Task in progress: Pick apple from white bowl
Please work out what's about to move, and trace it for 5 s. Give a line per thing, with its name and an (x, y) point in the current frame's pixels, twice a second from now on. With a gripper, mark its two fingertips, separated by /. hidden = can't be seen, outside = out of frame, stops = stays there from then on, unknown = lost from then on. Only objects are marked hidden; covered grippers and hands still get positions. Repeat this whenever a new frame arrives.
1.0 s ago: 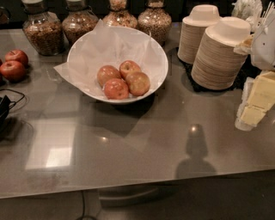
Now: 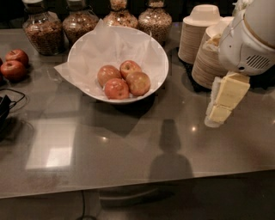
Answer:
robot gripper: (211, 124)/(205, 46) (200, 120)/(197, 45) (190, 117)/(189, 45) (178, 110)/(179, 44) (165, 99)/(167, 42) (153, 87)/(155, 40) (143, 82)/(146, 40) (138, 86)/(142, 44) (134, 90)/(138, 52) (135, 93)/(140, 57) (135, 95)/(140, 62)

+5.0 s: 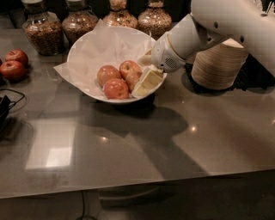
red-yellow apple: (137, 83) (137, 82) (137, 82) (137, 83) (137, 83) (137, 83) (137, 83) (136, 82) (136, 78) (131, 65) (127, 63)
red apple with sticker: (116, 90) (116, 90) (116, 90) (116, 90) (116, 90) (116, 90) (116, 90) (116, 90) (114, 89) (125, 88) (126, 87)
robot gripper: (135, 95)/(140, 62) (134, 96)/(140, 65) (134, 96)/(140, 68) (134, 95)/(140, 70) (135, 94)/(140, 72) (135, 94)/(140, 72) (135, 94)/(140, 72) (135, 92)/(139, 71) (135, 88)/(137, 67) (132, 78)/(131, 52) (131, 77)/(126, 48)

